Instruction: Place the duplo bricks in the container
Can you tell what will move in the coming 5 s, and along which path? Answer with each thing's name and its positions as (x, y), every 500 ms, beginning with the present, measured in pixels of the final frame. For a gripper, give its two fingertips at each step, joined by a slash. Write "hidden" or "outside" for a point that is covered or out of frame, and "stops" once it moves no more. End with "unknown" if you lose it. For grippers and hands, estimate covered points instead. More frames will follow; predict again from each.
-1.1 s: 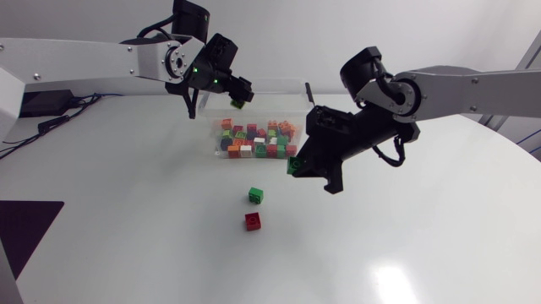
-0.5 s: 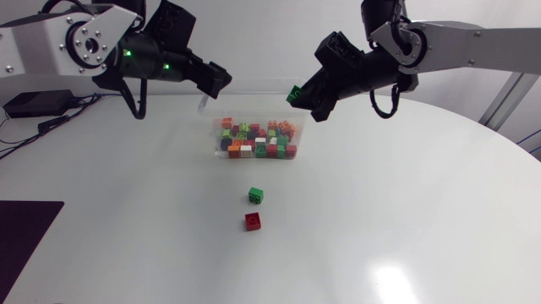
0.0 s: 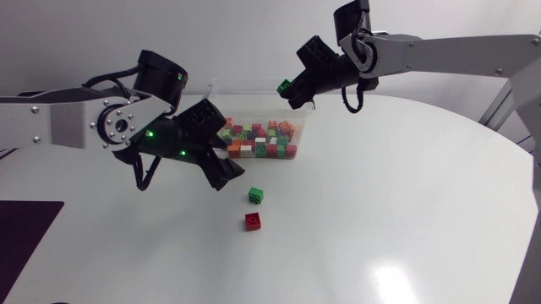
green duplo brick: (285, 88) (260, 108) (236, 127) (226, 135) stops
green duplo brick: (256, 195) (256, 195) (256, 195) (256, 195) hidden (256, 195) hidden hidden hidden (280, 74) (266, 99)
red duplo brick: (253, 221) (253, 221) (253, 221) (253, 222) (243, 212) (225, 184) (222, 156) (218, 127) (238, 108) (249, 134) (250, 135)
robot's left gripper: (226, 149)/(244, 178) (238, 198)/(247, 232) (244, 218)/(250, 252) (253, 217)/(257, 241) (243, 218)/(246, 229) (219, 187)/(223, 198) (209, 182)/(213, 192) (218, 129)/(224, 138) (231, 91)/(240, 96) (215, 75)/(239, 85) (153, 27)/(190, 37)
robot's right gripper: (280, 99)/(286, 92) (290, 103)/(309, 83) (311, 177)/(327, 148) (295, 213)/(305, 183) (268, 202)/(280, 176) (253, 209)/(264, 186) (252, 206)/(255, 199) (273, 170)/(277, 164) (278, 123)/(283, 118) (271, 87)/(278, 82) (262, 82)/(269, 78)

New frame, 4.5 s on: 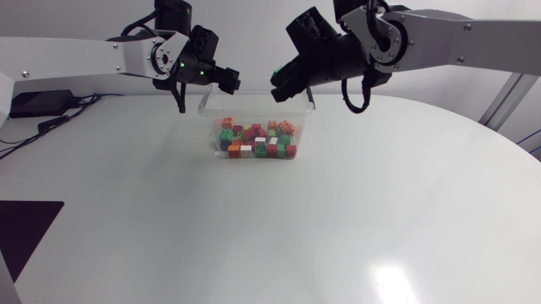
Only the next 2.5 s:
green duplo brick: (280, 74) (266, 99) (253, 123) (245, 134) stops
robot's left gripper: (215, 75)/(239, 85) (153, 27)/(190, 37) (124, 46)/(165, 57) (91, 68)/(136, 80) (58, 94)/(109, 107) (40, 128)/(95, 140)
robot's right gripper: (271, 87)/(278, 82) (262, 82)/(269, 78) (260, 92)/(276, 82) (331, 64)/(361, 51) (417, 91)/(465, 76) (443, 141)/(501, 128)

